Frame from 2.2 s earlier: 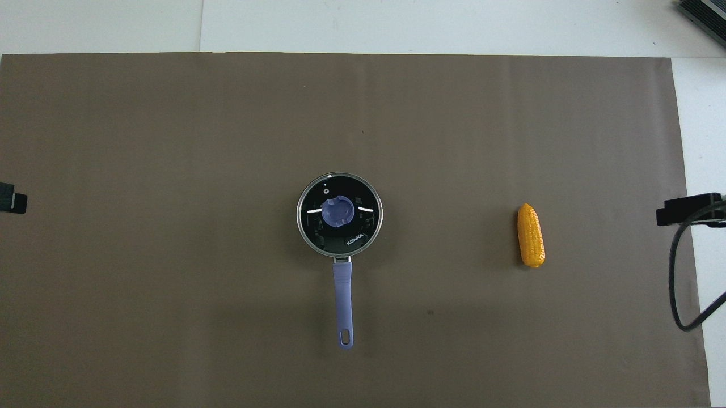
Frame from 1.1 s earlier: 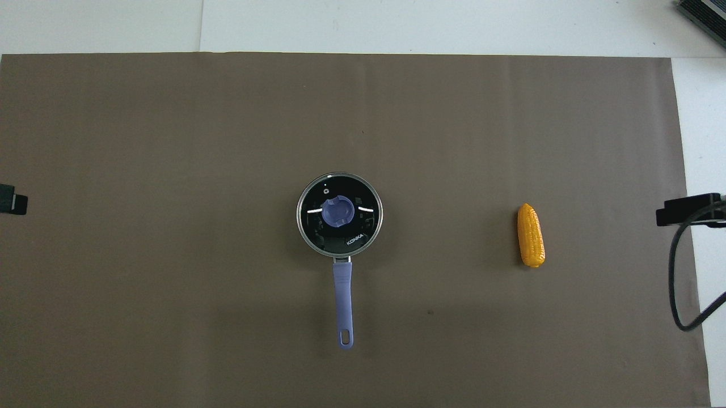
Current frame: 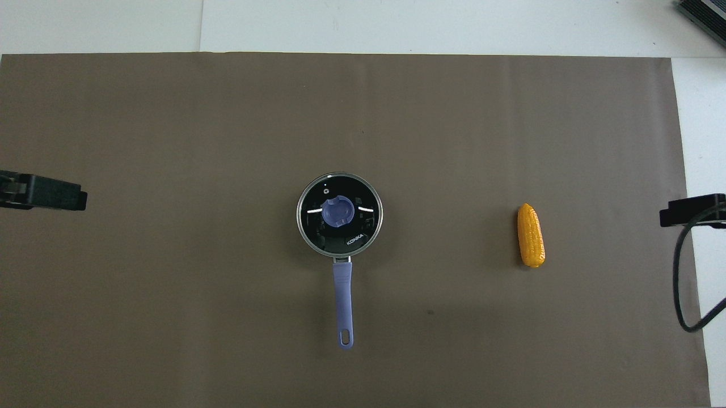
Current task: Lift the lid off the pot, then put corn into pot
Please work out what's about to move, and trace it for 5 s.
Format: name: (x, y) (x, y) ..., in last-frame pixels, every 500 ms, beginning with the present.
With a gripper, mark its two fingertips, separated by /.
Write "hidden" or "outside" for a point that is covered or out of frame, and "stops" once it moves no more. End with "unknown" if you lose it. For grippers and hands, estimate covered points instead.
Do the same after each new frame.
glass lid with blue knob: (339, 214) (339, 214) (339, 214) (339, 214) (339, 214) (339, 214) (339, 214) (339, 214) (336, 213) (327, 211) (263, 198)
yellow corn cob: (531, 236) (531, 236) (531, 236) (531, 236) (531, 236) (531, 236) (531, 236) (531, 236) (538, 221) (543, 203) (500, 198)
robot's left gripper: (75, 200)/outside (196, 207)/(130, 198) (285, 215)/(226, 210) (350, 219)/(299, 218) (362, 213)/(316, 213) (358, 215)/(314, 216) (361, 209)/(316, 212) (353, 209)/(322, 211) (351, 209)/(320, 211) (339, 205)/(304, 208) (270, 188)/(234, 192)
robot's right gripper: outside/(667, 218) outside/(662, 218) (652, 191)/(595, 191) (614, 198)/(565, 198) (582, 217)/(538, 218) (557, 223)/(517, 225) (550, 232)/(511, 234) (542, 234)/(516, 235) (540, 230)/(523, 231) (552, 203)/(533, 204) (506, 199)/(487, 200)

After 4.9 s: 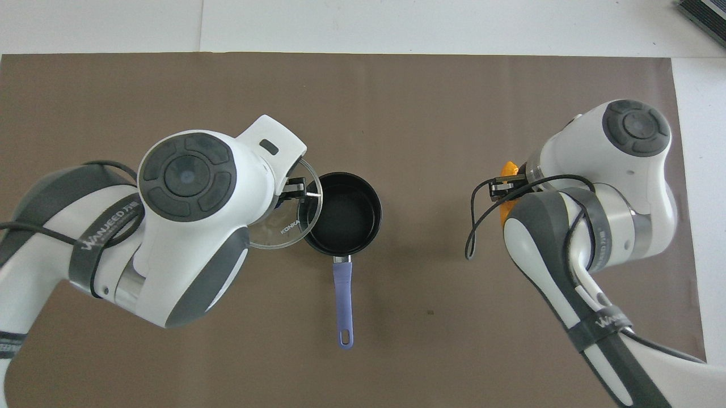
glass lid with blue knob: (276, 202) (196, 185) (129, 196) (122, 206) (132, 216) (137, 222) stops
yellow corn cob: (512, 197) (432, 203) (348, 209) (337, 213) hidden hidden hidden hidden (349, 222) stops
robot's left gripper: (284, 191)/(247, 196) (201, 180)/(166, 183) (129, 193)/(94, 192) (128, 201)/(96, 198) (137, 213)/(107, 209) (142, 219)/(112, 215) (145, 220)/(109, 215) (146, 217)/(103, 211) (126, 190)/(79, 183) (66, 158)/(3, 148) (18, 175)/outside
robot's right gripper: (518, 198)/(499, 199) (444, 202)/(424, 203) (354, 207)/(335, 205) (346, 212)/(328, 211) (347, 217)/(329, 216) (348, 219)/(330, 217) (350, 222)/(332, 221) (359, 216)/(319, 213) (382, 193)/(336, 187) (489, 159)/(439, 148) (607, 169)/(549, 162)

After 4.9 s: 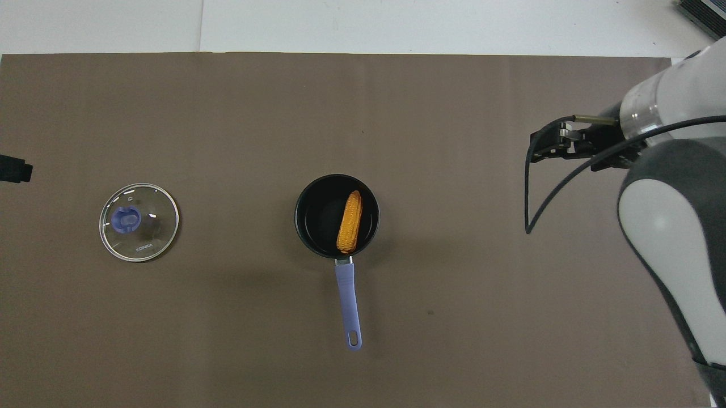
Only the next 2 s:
robot's left gripper: (21, 171)/outside outside (4, 194)/outside stops
robot's right gripper: (590, 164)/(534, 156) (676, 195)/(615, 190) (701, 210)/(637, 204) outside/(658, 197) outside/(656, 198)

